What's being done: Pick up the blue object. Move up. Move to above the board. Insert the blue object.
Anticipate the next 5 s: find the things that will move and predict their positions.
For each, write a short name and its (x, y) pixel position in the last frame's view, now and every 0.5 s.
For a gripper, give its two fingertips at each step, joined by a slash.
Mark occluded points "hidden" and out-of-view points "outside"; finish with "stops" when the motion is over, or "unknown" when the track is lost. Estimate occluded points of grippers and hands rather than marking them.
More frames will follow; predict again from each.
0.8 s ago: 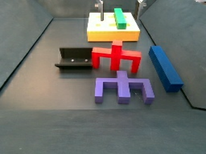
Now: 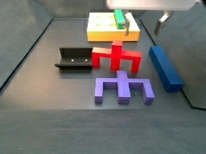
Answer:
long blue block: (166, 68) (166, 68) (166, 68) (166, 68) (166, 68) (166, 68) (166, 68) (166, 68) (161, 68) stops
gripper: (127, 33)/(155, 34) (146, 38)/(172, 39) (149, 47)/(174, 47) (150, 53)/(174, 51) (147, 58)/(171, 56) (147, 58)/(170, 57) (144, 62)/(167, 61) (146, 64)/(170, 63) (152, 64)/(163, 64) stops

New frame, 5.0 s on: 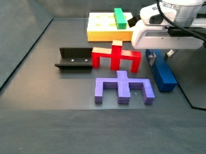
long blue block: (160, 68) (170, 51) (179, 33) (194, 6) hidden hidden hidden hidden (108, 0) (104, 5) (104, 11)
gripper: (152, 63)/(162, 63) (150, 61)/(161, 62) (160, 36)/(173, 36) outside outside outside outside outside outside (98, 1)/(106, 1) (99, 11)/(106, 11)

